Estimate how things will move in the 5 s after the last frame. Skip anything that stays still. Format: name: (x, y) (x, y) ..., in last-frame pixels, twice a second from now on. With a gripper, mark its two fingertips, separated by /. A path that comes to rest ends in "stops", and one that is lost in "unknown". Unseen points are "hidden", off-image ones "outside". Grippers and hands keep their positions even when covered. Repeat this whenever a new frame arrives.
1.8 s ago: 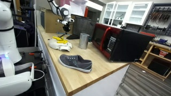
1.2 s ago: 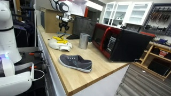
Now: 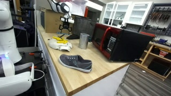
gripper: (69, 35)/(61, 34) (66, 37)/(59, 36) (63, 38)/(58, 37) (63, 38)/(59, 37) (66, 37)/(59, 36) (65, 38)/(62, 38) (64, 38)/(64, 38) (65, 38)/(63, 38) (66, 38)/(63, 38) (64, 38)/(64, 38) (66, 39)/(63, 38)

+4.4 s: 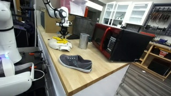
small yellow tool: (65, 41) (65, 41) (65, 41) (65, 41) (65, 41) (65, 41) (65, 41) (65, 40) (66, 38) (65, 36) (63, 34)
gripper: (64, 38)/(64, 38) (65, 39)/(63, 38) (67, 39)/(62, 38) (66, 40)/(63, 39) (65, 39)/(65, 39) (65, 38)/(65, 38) (67, 40)/(63, 38) (66, 40)/(65, 40) (67, 39)/(66, 39) (66, 35)/(65, 35) (63, 34)/(61, 33)

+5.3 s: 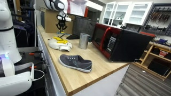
small yellow tool: (63, 33) (62, 32) (60, 33) (60, 32) (60, 32) (61, 31) (61, 32) (60, 34) (59, 37) stops
gripper: (62, 33)/(61, 33) (61, 33)/(59, 33) (59, 34)/(58, 34) (59, 33)/(57, 33) (59, 32)/(58, 32) (63, 31)/(61, 31) (64, 32)/(63, 32) (64, 33)/(63, 32) (66, 34)/(62, 31) (67, 35)/(61, 32) (66, 35)/(59, 32)

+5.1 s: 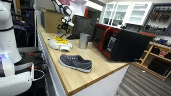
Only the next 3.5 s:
gripper: (65, 36)/(59, 33) (64, 37)/(57, 34) (63, 37)/(56, 34) (63, 33)/(56, 29) (64, 27)/(58, 24) (65, 24)/(59, 22) (65, 23)/(60, 21) (66, 22)/(60, 20)

